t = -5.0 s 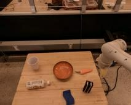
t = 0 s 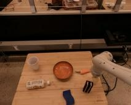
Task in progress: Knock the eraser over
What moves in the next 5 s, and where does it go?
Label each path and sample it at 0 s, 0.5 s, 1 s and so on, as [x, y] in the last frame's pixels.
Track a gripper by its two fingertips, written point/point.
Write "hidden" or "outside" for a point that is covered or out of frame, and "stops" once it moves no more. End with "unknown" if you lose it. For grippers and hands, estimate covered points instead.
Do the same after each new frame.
black and white striped eraser: [88, 87] [88, 87] [88, 86] [88, 86] [88, 86] [88, 86] [88, 86] [88, 85] [88, 85] [88, 85] [87, 80]
robot's right gripper: [93, 83]/[91, 73] [93, 81]/[91, 75] [93, 80]/[92, 78] [93, 81]/[92, 79] [92, 82]/[92, 80] [92, 82]/[91, 80] [91, 82]/[91, 80] [91, 82]/[90, 80] [92, 84]/[91, 81] [102, 96]/[101, 91] [105, 98]/[103, 93]

